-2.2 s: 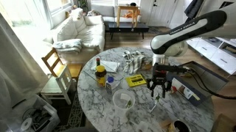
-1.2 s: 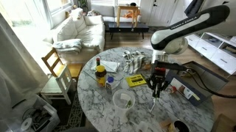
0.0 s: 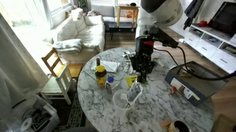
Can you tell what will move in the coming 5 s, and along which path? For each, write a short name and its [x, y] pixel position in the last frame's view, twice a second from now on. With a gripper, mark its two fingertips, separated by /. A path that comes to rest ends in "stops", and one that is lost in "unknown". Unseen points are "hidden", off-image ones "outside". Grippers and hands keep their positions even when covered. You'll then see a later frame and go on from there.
white pouch with green cap: [135, 92] [127, 95] [124, 96] [122, 100] [121, 104] stops
gripper: [144, 83]/[141, 83] [135, 86]/[132, 85] [130, 86]/[127, 86] [133, 87]/[127, 87] [138, 84]/[126, 85] [139, 84]/[127, 87] [137, 84]/[127, 87] [129, 87]/[121, 90] [127, 84]/[121, 87] [131, 84]/[123, 88] [131, 91]/[126, 94]

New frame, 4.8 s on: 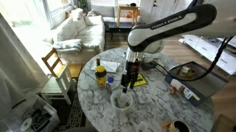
white pouch with green cap: [119, 104] [120, 104] [122, 100] [137, 87] [152, 74] [165, 63] [178, 55] [184, 56] [181, 64] [180, 69] [179, 72]
translucent plastic container: [122, 104] [122, 104] [124, 101] [140, 88] [157, 74] [170, 63] [183, 54] [188, 56] [184, 63] [184, 69] [182, 72]
white pouch with green cap: [125, 106] [125, 105] [127, 103] [144, 89] [160, 76] [174, 65] [186, 57] [191, 58] [187, 66] [186, 70] [184, 74]
gripper: [132, 88]/[125, 92] [130, 94]/[128, 95] [131, 93]/[131, 93] [148, 79]/[148, 79] [176, 53]/[176, 53] [177, 54]/[176, 54] [191, 47]/[191, 47] [196, 48]/[195, 48] [191, 56]/[191, 56] [190, 61]/[190, 61] [187, 65]/[187, 65]

